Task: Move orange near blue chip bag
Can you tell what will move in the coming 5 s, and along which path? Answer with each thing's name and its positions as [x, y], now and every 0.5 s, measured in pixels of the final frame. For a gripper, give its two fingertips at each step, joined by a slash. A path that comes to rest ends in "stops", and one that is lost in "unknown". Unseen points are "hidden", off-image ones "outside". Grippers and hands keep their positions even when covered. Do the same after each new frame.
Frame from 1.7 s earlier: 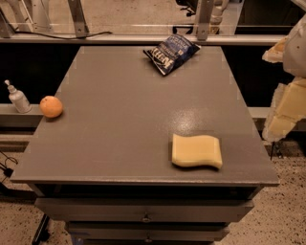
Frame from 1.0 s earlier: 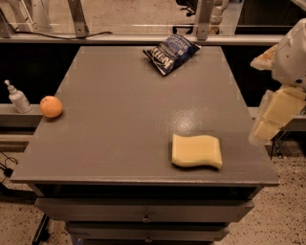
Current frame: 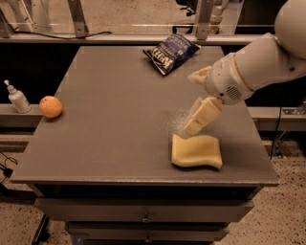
robot gripper: [182, 135]/[189, 78] [164, 133]/[175, 77] [147, 131]/[162, 76] [130, 129]/[144, 77] [115, 130]/[131, 80] [100, 129]/[118, 80] [84, 122]/[105, 75] [69, 118]/[93, 74] [54, 120]/[80, 78] [42, 121]/[67, 84] [36, 117]/[51, 94]

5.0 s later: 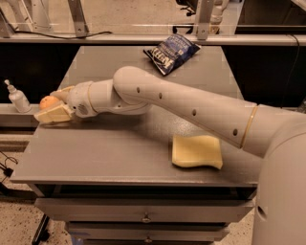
orange: [51, 107] [53, 106] [66, 100] [86, 90] [105, 81] [121, 78] [141, 72] [158, 68] [174, 64] [186, 59] [190, 58]
robot gripper: [36, 117]/[51, 94] [39, 115]/[54, 95] [54, 108]/[67, 89] [74, 99]/[87, 81] [94, 90]/[106, 73] [110, 86]/[123, 68] [129, 81]/[142, 62] [145, 77]/[159, 58] [161, 72]/[175, 55] [174, 66]/[187, 50] [178, 64]/[191, 49]

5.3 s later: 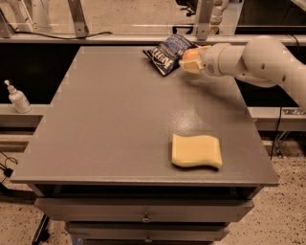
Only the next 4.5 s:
robot gripper: [180, 63]/[193, 49] [180, 64]/[192, 51] [176, 63]/[189, 51] [175, 63]/[187, 51] [175, 63]/[189, 51] [174, 67]/[194, 50] [171, 74]/[204, 45] [178, 73]/[214, 42] [190, 73]/[229, 37] [197, 75]/[232, 37]

